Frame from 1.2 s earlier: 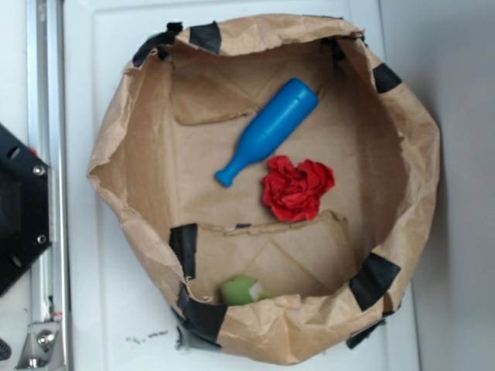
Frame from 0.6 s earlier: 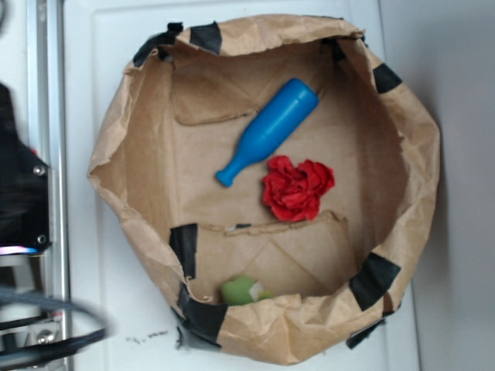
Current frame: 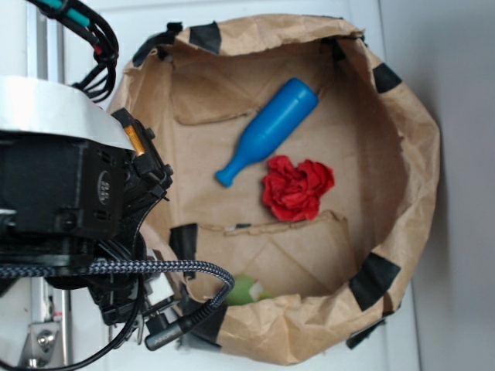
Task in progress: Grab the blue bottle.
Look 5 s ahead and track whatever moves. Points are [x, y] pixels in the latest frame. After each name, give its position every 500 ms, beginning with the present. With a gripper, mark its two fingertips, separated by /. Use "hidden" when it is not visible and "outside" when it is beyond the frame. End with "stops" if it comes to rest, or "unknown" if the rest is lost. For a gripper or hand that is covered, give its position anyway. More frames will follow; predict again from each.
blue plastic bottle: [270, 129] [270, 129] [270, 129] [270, 129] [270, 129] [270, 129] [270, 129] [270, 130] [268, 131] [266, 133] [257, 173]
crumpled red paper: [297, 189] [297, 189] [297, 189] [297, 189] [297, 189] [297, 189] [297, 177] [292, 179] [282, 186] [275, 184] [259, 203]
black robot gripper: [152, 158]/[161, 272] [209, 153]/[211, 250] [233, 132]/[232, 227] [253, 119]/[255, 211] [269, 111]/[280, 200] [286, 104]/[304, 189] [278, 90]/[307, 159] [272, 92]/[302, 147] [270, 100]/[296, 146] [269, 106]/[290, 146] [270, 146]/[284, 191]

